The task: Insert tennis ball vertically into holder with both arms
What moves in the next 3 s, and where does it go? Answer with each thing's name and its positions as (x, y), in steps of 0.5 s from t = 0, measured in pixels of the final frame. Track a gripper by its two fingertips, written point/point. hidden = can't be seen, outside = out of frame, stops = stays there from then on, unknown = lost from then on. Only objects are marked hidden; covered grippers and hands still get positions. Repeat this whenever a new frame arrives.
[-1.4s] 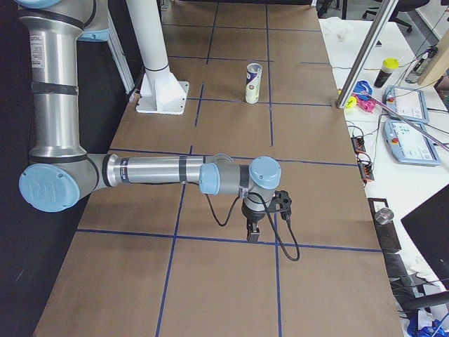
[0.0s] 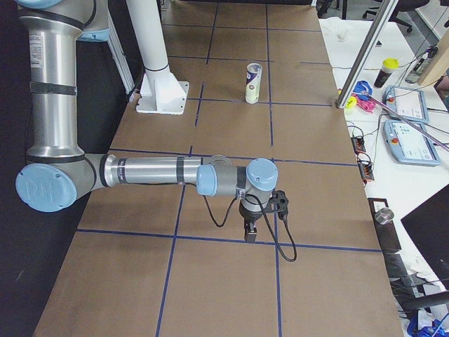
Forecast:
robot's right gripper: (245, 214)/(247, 237) (245, 206)/(247, 230) stops

